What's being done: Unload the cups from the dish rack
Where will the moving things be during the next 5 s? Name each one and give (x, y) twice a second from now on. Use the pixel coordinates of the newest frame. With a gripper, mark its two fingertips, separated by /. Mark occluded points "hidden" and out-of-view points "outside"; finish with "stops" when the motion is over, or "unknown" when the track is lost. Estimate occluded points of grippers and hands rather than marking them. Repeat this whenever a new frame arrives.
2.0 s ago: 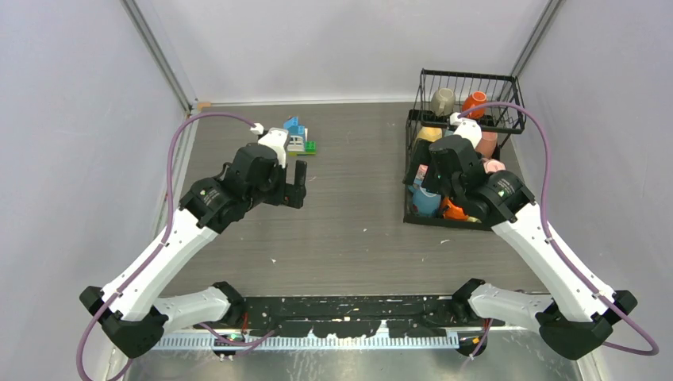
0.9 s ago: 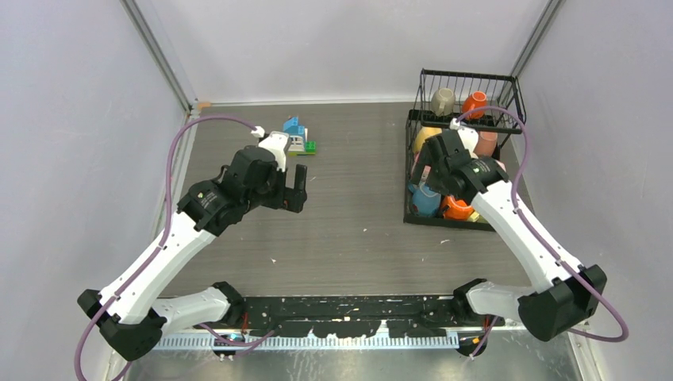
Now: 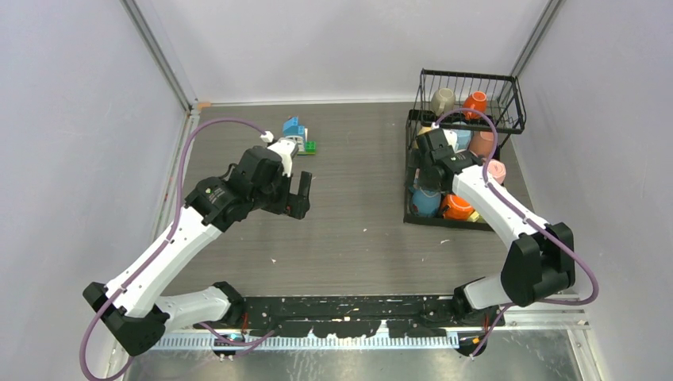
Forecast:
blue mug with flower print: (426, 200) (426, 200) (426, 200) (429, 200) (432, 195) (420, 190) (379, 188) (354, 176) (340, 169) (335, 164) (320, 171)
robot's left gripper: (276, 196)/(309, 205) (277, 198)/(309, 208) (281, 202)/(312, 212) (286, 207)/(317, 215) (299, 212)/(328, 212) (314, 211)/(339, 208) (333, 199)/(352, 191) (328, 185)/(336, 171) (335, 169)/(334, 161) (333, 159)/(332, 157) (327, 171)/(328, 170)
robot's right gripper: (414, 184)/(443, 189) (416, 190)/(443, 195) (418, 191)/(443, 196) (423, 186)/(449, 192) (426, 179)/(453, 186) (415, 175)/(442, 183) (376, 175)/(401, 183) (351, 161)/(372, 174) (337, 152)/(354, 167) (333, 145)/(346, 163) (345, 153)/(366, 171)

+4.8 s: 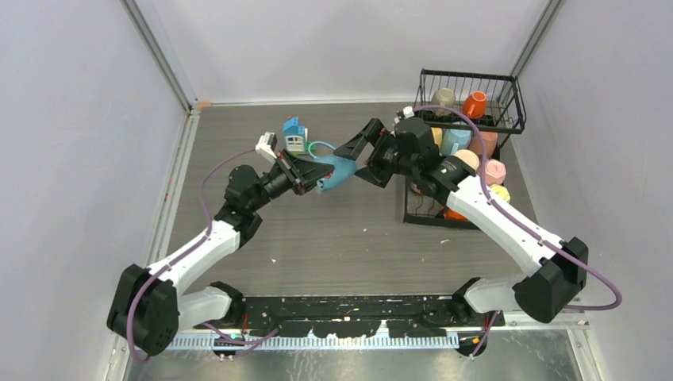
blue mug with flower print: (334, 170) (291, 173) (254, 182) (234, 192) (229, 193) (228, 193) (228, 193) (228, 193) hidden hidden hidden
robot's left gripper: (332, 167)/(332, 166) (304, 172)/(306, 171) (264, 185)/(267, 184) (243, 191)/(246, 190) (238, 193)/(241, 191) (239, 193)/(242, 191) (231, 193)/(249, 186) (221, 175)/(251, 162) (267, 178)/(299, 179) (309, 195)/(337, 205) (310, 200)/(338, 210)
robot's right gripper: (337, 152)/(356, 172) (362, 154)/(388, 168) (377, 159)/(407, 170) (381, 166)/(411, 175) (386, 170)/(417, 179) (387, 174)/(417, 182) (388, 174)/(419, 182) (395, 176)/(427, 185) (416, 173)/(449, 185) (431, 175)/(463, 192) (427, 188)/(454, 205)

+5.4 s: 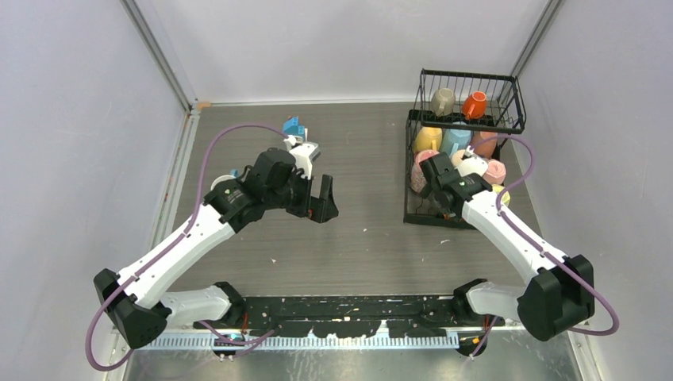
orange mug with black handle: (457, 207) hidden hidden hidden hidden hidden (436, 197) (421, 189) (402, 178) (388, 167) (377, 158)
robot's left gripper: (309, 202)/(337, 212) (309, 206)/(337, 215) (309, 207)/(337, 216) (309, 207)/(337, 216) (311, 208)/(339, 216) (322, 210)/(349, 213) (333, 211)/(357, 205) (344, 207)/(361, 189) (363, 193)/(368, 167) (365, 186)/(362, 158) (363, 174)/(354, 146)
robot's right gripper: (433, 196)/(454, 211) (437, 202)/(450, 211) (439, 207)/(446, 213) (439, 209)/(444, 212) (442, 202)/(446, 206) (443, 198)/(447, 202) (431, 199)/(434, 202) (410, 189)/(413, 192) (382, 174)/(385, 177) (373, 163)/(375, 165) (360, 154)/(361, 156)

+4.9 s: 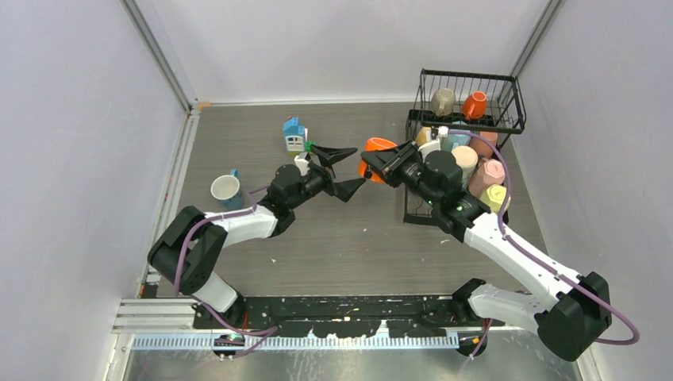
orange mug with black handle: (379, 159) (372, 155) (368, 142) (365, 131) (360, 123) (346, 134) (317, 163) (279, 184) (262, 188) stops
robot's left gripper: (363, 177)/(355, 149) (361, 159)/(351, 138) (357, 138)/(351, 128) (354, 117)/(353, 116) (349, 110)/(347, 108) (340, 114)/(339, 112) (322, 152)/(324, 151) (284, 178)/(286, 178) (269, 175)/(272, 175) stops
robot's right gripper: (363, 154)/(364, 156) (357, 153)/(358, 155) (358, 143)/(358, 144) (361, 134)/(360, 135) (363, 136)/(360, 148) (375, 153)/(382, 166) (392, 165)/(410, 179) (399, 174)/(422, 186) stops

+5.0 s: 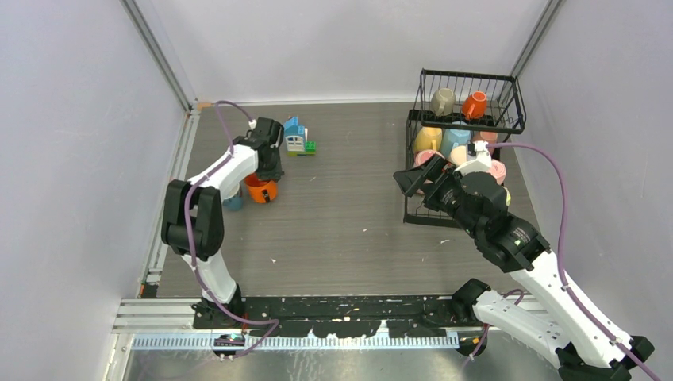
robot's left gripper: (272, 180)/(275, 179) (272, 183)/(274, 182) (272, 183)/(274, 182) (270, 186)/(275, 186) (268, 182)/(282, 180) (271, 178)/(301, 174) (285, 187)/(313, 187) (289, 190)/(315, 192) (291, 195)/(316, 198) stops
robot's right gripper: (396, 174)/(421, 184) (397, 175)/(421, 185) (399, 177)/(424, 188) (400, 178)/(424, 189) (401, 180)/(426, 191) (403, 180)/(430, 193) (420, 174)/(450, 192) (449, 185)/(476, 207) (459, 194)/(483, 217) (479, 188)/(502, 213) (486, 188)/(509, 212)

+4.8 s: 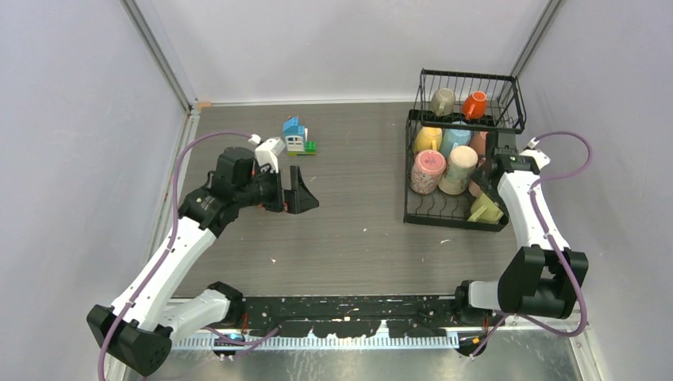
pale yellow faceted mug: (489, 206) (489, 206) (489, 206) (492, 205) (491, 204) (480, 204) (441, 198) (397, 184) (371, 169) (360, 163) (357, 161)
robot's left gripper: (294, 199)/(318, 202) (294, 201)/(318, 205) (294, 201)/(317, 205) (294, 202)/(317, 206) (295, 203)/(319, 207) (300, 204)/(322, 206) (308, 206)/(329, 201) (321, 195)/(338, 183) (333, 178)/(342, 163) (341, 165)/(344, 154) (345, 155)/(345, 149)
robot's right gripper: (484, 187)/(508, 211) (486, 189)/(507, 213) (485, 194)/(504, 214) (491, 188)/(510, 210) (492, 189)/(513, 211) (482, 187)/(503, 211) (438, 182)/(460, 203) (393, 168)/(412, 187) (367, 152)/(382, 173) (359, 148)/(372, 170) (352, 144)/(364, 166)

